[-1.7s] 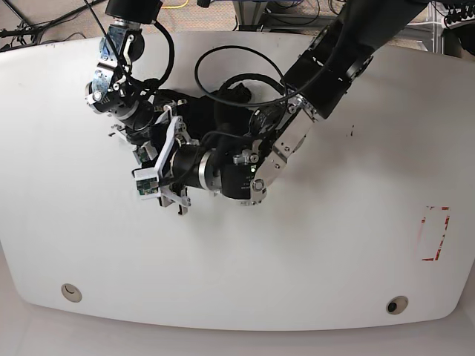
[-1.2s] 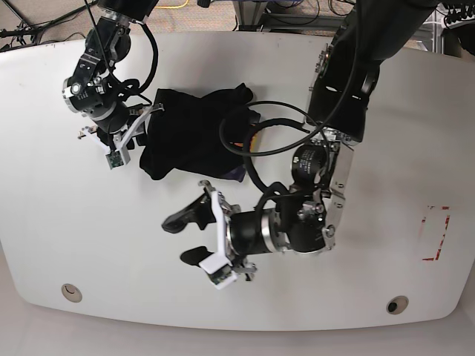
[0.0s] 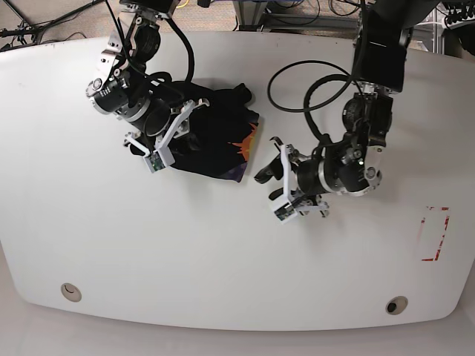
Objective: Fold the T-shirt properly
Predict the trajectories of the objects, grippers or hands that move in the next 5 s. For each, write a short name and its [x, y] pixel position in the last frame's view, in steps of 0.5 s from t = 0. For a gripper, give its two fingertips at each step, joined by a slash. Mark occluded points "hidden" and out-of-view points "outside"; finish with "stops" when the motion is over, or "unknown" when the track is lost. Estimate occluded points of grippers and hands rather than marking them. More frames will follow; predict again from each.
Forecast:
black T-shirt with orange print: [199, 132] [193, 126] [180, 117] [184, 116] [201, 125] [221, 139] [233, 145] [235, 146] [235, 145] [240, 139] [244, 133]
robot's left gripper: [267, 200]/[255, 184] [219, 188]/[208, 174] [205, 175]/[195, 161] [218, 176]/[208, 162] [245, 178]/[234, 164] [278, 175]/[265, 162] [289, 203]/[274, 189] [283, 193]/[269, 180] [285, 178]/[270, 167] [285, 147]/[271, 137] [288, 137]/[273, 126]
robot's right gripper: [198, 149]/[187, 153] [208, 112]/[198, 117] [186, 91]/[177, 96] [157, 94]/[148, 98] [155, 106]/[146, 109] [164, 137]/[156, 141] [138, 159]/[129, 163] [177, 118]/[168, 122] [192, 114]/[183, 118] [200, 127]/[192, 131] [209, 150]/[201, 154]

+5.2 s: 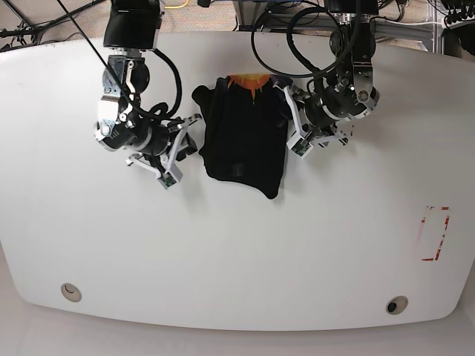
black T-shirt with orange print: [246, 131] [245, 133] [245, 131] [245, 129] [248, 131] [253, 136] [262, 142] [262, 142] [272, 148] [281, 154] [329, 157]
robot's left gripper: [292, 143]/[278, 131] [290, 179]/[274, 167] [267, 163]/[253, 151] [270, 156]/[256, 144] [272, 156]/[258, 144] [279, 162]/[265, 151] [273, 215]/[253, 201] [267, 200]/[236, 191] [273, 167]/[243, 159] [286, 161]/[259, 153] [344, 165]/[317, 157]
robot's right gripper: [194, 152]/[185, 157] [177, 149]/[167, 153] [223, 124]/[214, 129] [229, 114]/[220, 119] [210, 103]/[201, 108] [203, 105]/[195, 111] [193, 111]/[184, 117] [172, 116]/[163, 121] [153, 111]/[144, 114] [154, 111]/[145, 114] [146, 111]/[137, 113]

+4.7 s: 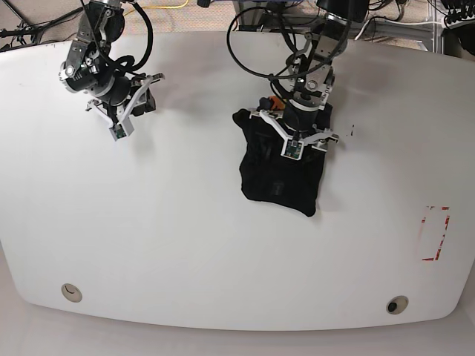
black T-shirt with orange print: [285, 156] [358, 157] [409, 139] [451, 121] [473, 115] [471, 122] stops
robot's left gripper: [304, 163]/[277, 156] [378, 162]/[352, 154] [432, 146]/[409, 138] [474, 132]/[453, 123] outside/[465, 122] outside/[464, 182] [436, 210]/[409, 203] [383, 155]/[352, 147] [350, 53]/[319, 44] outside outside
robot's right gripper: [151, 111]/[142, 114] [146, 111]/[137, 114] [146, 111]/[136, 114] [145, 110]/[135, 113] [145, 106]/[136, 109] [145, 120]/[135, 123] [139, 143]/[128, 146] [120, 94]/[110, 94] [129, 37]/[120, 37] outside outside

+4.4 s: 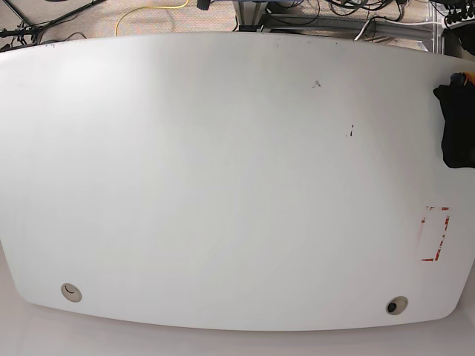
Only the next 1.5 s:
robot's left gripper: [341, 6]/outside outside outside [335, 1]/outside

